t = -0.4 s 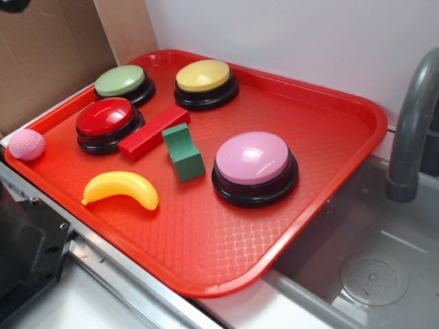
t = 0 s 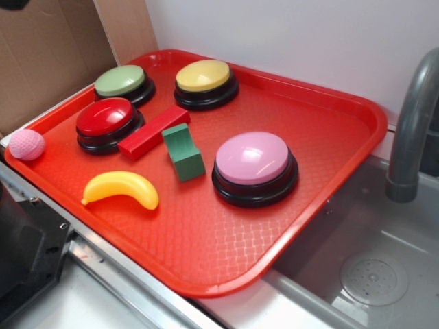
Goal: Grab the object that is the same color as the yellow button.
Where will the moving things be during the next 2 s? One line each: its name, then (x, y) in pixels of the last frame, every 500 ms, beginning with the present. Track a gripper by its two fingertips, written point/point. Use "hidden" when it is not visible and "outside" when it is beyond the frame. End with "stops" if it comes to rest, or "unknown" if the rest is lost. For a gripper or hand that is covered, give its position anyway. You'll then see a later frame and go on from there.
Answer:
robot's right gripper: outside/(22, 7) (31, 62)/(48, 92) (81, 126)/(84, 163) (123, 162)/(121, 197) (127, 173)/(128, 199)

